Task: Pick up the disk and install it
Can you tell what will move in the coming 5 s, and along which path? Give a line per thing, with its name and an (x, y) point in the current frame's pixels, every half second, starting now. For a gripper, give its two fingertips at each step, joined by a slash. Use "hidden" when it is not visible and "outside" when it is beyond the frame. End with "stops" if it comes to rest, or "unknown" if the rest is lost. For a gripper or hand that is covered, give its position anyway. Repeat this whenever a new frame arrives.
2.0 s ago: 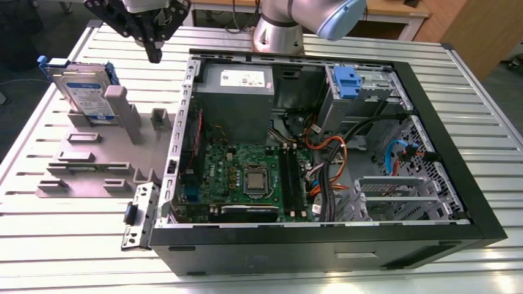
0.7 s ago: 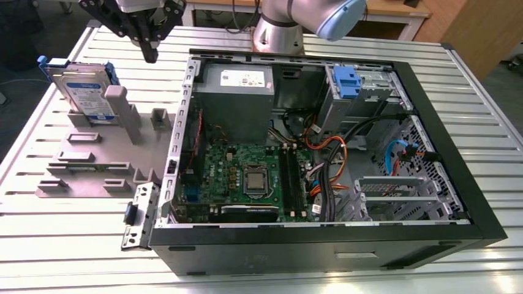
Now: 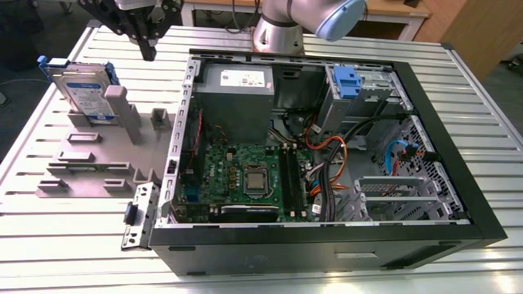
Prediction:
gripper: (152, 58)/(152, 58) (148, 57)/(147, 57) (146, 57)/(145, 57) (144, 57)/(144, 57) (143, 57)/(143, 57) (142, 57)/(142, 57) (142, 57)/(141, 57) (140, 57)/(139, 57) (138, 57)/(137, 57) (135, 57)/(135, 57) (133, 57)/(133, 57)

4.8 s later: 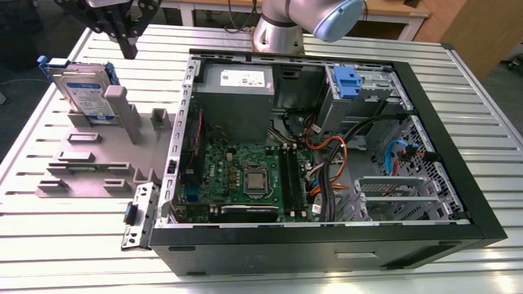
gripper: (134, 57)/(134, 57) (132, 57)/(131, 57) (130, 57)/(129, 56) (127, 56)/(127, 56) (125, 56)/(125, 56) (124, 56)/(124, 56) (121, 54)/(120, 54) (115, 52)/(115, 52) (111, 50)/(111, 50) (104, 51)/(104, 50) (102, 51)/(101, 51)

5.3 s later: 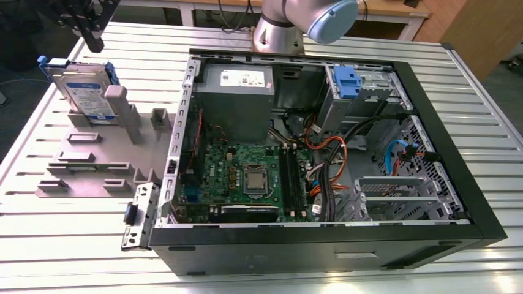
gripper: (101, 51)/(101, 51) (101, 51)/(101, 51) (100, 50)/(100, 50) (96, 50)/(96, 50) (93, 50)/(93, 50) (92, 50)/(91, 50) (91, 50)/(91, 50) (91, 50)/(91, 50) (85, 50)/(84, 50) (71, 50)/(71, 50) (59, 50)/(59, 50)

